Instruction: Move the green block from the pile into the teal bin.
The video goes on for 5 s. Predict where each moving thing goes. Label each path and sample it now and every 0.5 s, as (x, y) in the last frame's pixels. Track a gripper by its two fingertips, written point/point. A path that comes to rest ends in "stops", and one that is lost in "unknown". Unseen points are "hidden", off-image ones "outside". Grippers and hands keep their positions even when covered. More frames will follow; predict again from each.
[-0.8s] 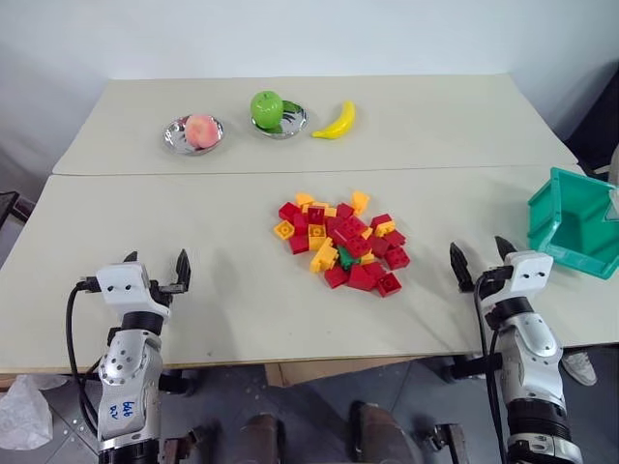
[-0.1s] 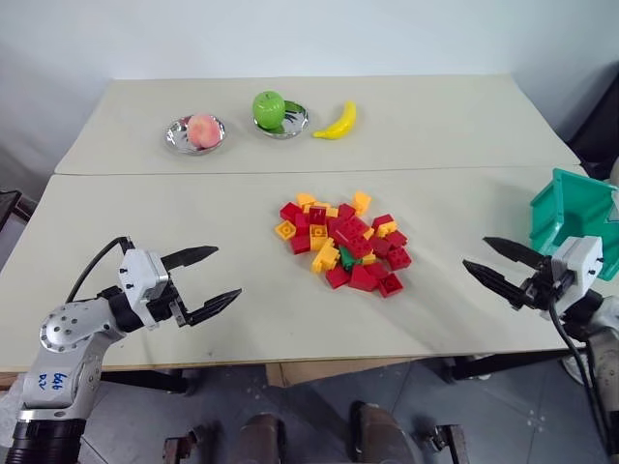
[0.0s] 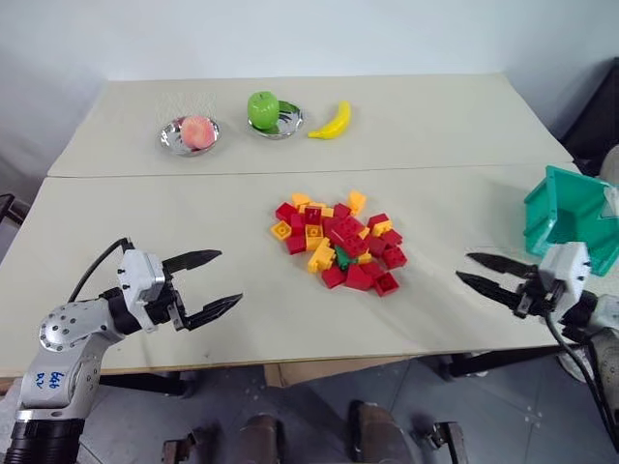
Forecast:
green block: (344, 256) (349, 256) (353, 263) (357, 270) (355, 273) (351, 273) (346, 272) (341, 270) (353, 267) (366, 263) (368, 255)
small red block: (334, 276) (339, 276) (337, 279) (336, 282) (331, 283) (327, 283) (323, 282) (316, 284) stops
sloped red block: (359, 278) (364, 279) (364, 285) (364, 291) (360, 294) (358, 294) stops
long red block: (381, 278) (386, 280) (389, 283) (393, 286) (391, 287) (389, 287) (386, 287) (388, 289) stops
small yellow block: (363, 255) (368, 257) (371, 258) (374, 259) (371, 259) (369, 260) (366, 261) (368, 264) (392, 269) (415, 274) (426, 276)
wide red block: (347, 229) (354, 230) (357, 223) (361, 217) (358, 212) (354, 211) (350, 210) stops
sloped yellow block: (356, 202) (363, 202) (368, 199) (373, 197) (372, 195) (367, 194) stops
left gripper: (222, 252)/(243, 294) (234, 263)/(254, 303) (235, 259)/(255, 300) (236, 255)/(257, 297) (239, 261)/(258, 304) (243, 264)/(261, 308) (247, 267)/(264, 312) (250, 267)/(267, 312) (254, 265)/(270, 311) (257, 264)/(273, 310) (258, 263)/(274, 307)
right gripper: (456, 273)/(465, 254) (332, 259)/(335, 255) (367, 267)/(369, 260) (402, 275)/(404, 266) (434, 290)/(436, 272) (402, 288)/(401, 266) (371, 285)/(365, 261) (351, 281)/(345, 258) (356, 281)/(351, 255) (361, 280)/(357, 252) (358, 268)/(360, 245)

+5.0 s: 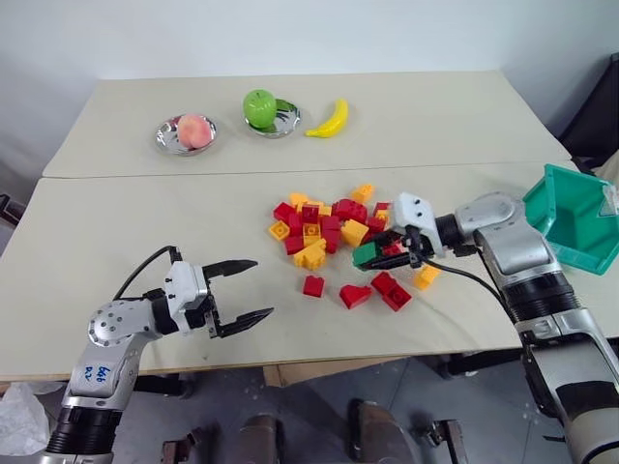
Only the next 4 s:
green block: (368, 255) (562, 149) (608, 193) (610, 197) hidden hidden hidden hidden hidden
left gripper: (258, 263)/(274, 307) (294, 248)/(312, 297) (336, 232)/(354, 283) (295, 238)/(316, 283) (280, 239)/(303, 281) (282, 235)/(307, 277) (283, 233)/(308, 276) (280, 234)/(305, 276) (224, 243)/(252, 278)
right gripper: (358, 268)/(360, 245) (542, 160)/(566, 140) (593, 196)/(609, 188) (596, 199)/(612, 192) (600, 203)/(614, 195) (605, 207)/(615, 197) (604, 204)/(613, 193) (591, 186)/(596, 175) (438, 276)/(458, 238)

